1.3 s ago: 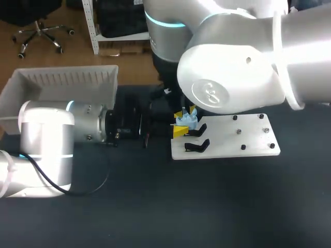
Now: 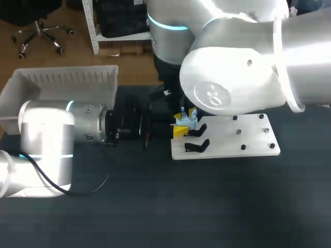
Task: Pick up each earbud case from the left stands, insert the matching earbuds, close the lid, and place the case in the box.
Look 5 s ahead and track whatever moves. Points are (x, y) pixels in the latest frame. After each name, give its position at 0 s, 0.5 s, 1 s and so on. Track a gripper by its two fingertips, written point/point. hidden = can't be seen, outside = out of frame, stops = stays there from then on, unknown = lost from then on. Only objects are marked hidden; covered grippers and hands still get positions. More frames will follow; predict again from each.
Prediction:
robot's right gripper: (182, 117)/(188, 114) (182, 117)/(188, 115) (181, 116)/(187, 114) (181, 117)/(187, 114) (182, 118)/(187, 115) (181, 120)/(187, 117) (172, 118)/(198, 109) (182, 117)/(213, 108) (192, 119)/(224, 111) (189, 118)/(220, 110) (195, 94)/(231, 89)

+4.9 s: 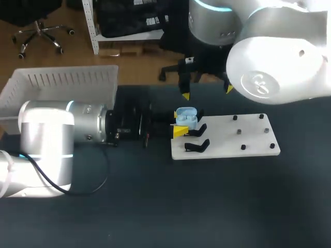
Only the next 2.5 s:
light blue earbud case: (187, 120) (187, 120) (187, 120) (184, 120) (162, 108) (110, 80)
robot's left gripper: (188, 120)/(188, 127) (188, 120)/(188, 127) (188, 120)/(188, 127) (188, 120)/(188, 127) (168, 111)/(168, 118) (98, 77)/(101, 82)
robot's right gripper: (191, 96)/(227, 90) (197, 95)/(231, 92) (195, 110)/(228, 105) (196, 111)/(230, 106) (212, 93)/(249, 94) (215, 94)/(251, 96)

